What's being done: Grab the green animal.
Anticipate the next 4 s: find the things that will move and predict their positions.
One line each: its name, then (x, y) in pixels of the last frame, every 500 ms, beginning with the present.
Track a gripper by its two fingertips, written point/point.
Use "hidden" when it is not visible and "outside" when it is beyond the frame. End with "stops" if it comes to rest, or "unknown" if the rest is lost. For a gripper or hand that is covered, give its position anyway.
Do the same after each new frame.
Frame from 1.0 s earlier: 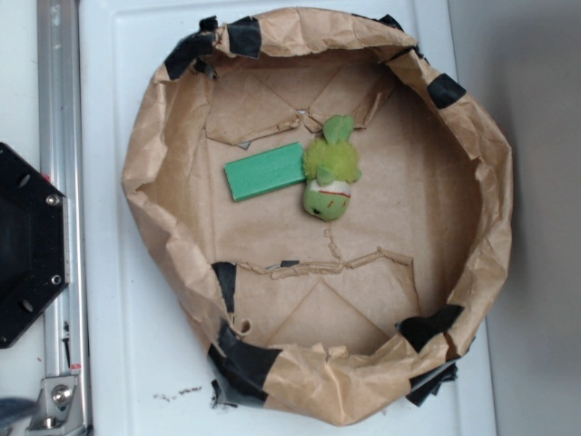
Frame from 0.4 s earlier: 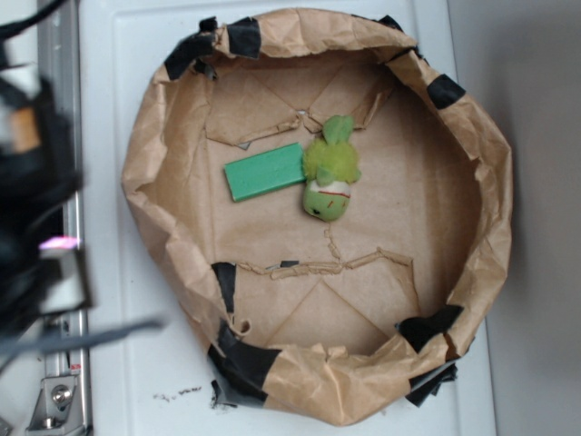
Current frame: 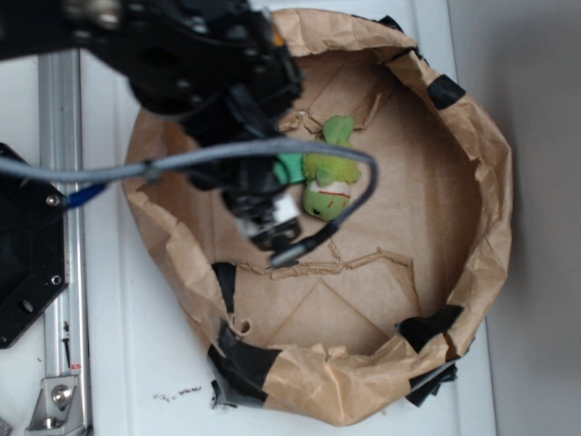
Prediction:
green plush animal: (330, 169) (334, 169) (355, 167) (361, 163) (361, 163) (361, 163) (375, 164) (339, 172) (301, 180)
green rectangular block: (265, 172) (263, 173) (255, 180) (250, 183) stops
robot's right gripper: (221, 104)/(264, 192) (296, 149)/(345, 207) (328, 145)/(358, 199) (303, 123)/(314, 158) (288, 92)/(318, 143) (330, 118)/(377, 179) (350, 134)/(383, 189) (329, 135)/(327, 201) (293, 126)/(292, 203)

